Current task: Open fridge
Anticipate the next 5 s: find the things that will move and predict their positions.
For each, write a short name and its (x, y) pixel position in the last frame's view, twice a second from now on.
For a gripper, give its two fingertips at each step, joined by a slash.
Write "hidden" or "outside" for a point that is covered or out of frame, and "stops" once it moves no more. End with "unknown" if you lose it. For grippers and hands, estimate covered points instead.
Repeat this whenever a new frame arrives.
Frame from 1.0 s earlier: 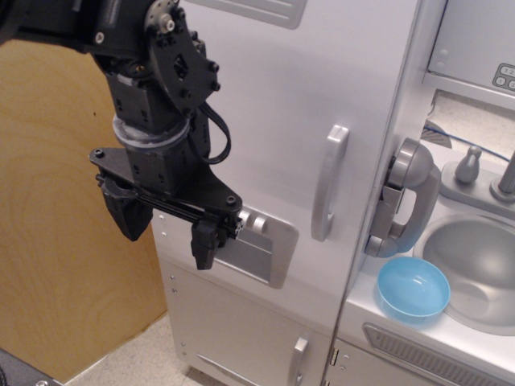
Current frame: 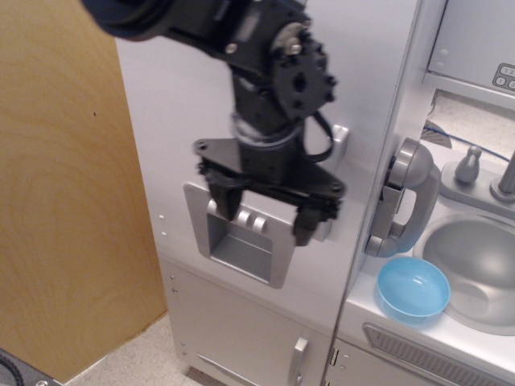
white toy fridge door: (257, 145) (257, 145) (257, 145) (257, 145) (257, 146) (248, 156) (239, 163) (239, 163) (239, 163) (232, 167) (196, 186)
black robot gripper: (229, 220)/(302, 245) (273, 194)/(342, 215) (288, 185)/(352, 211) (301, 194)/(348, 212) (308, 196)/(332, 204) (272, 236)/(313, 255) (233, 285)/(302, 320) (326, 298)/(395, 346) (383, 300)/(452, 346) (343, 254)/(409, 292) (262, 279)/(328, 318)

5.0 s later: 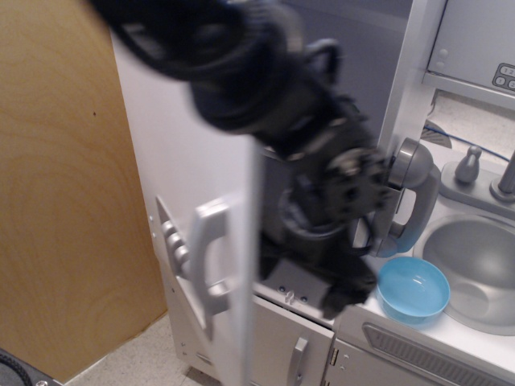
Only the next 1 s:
white toy fridge door: (196, 186) (84, 194) (58, 191)
black robot gripper: (262, 279)/(328, 318) (122, 288)/(194, 313) (54, 285)/(126, 302)

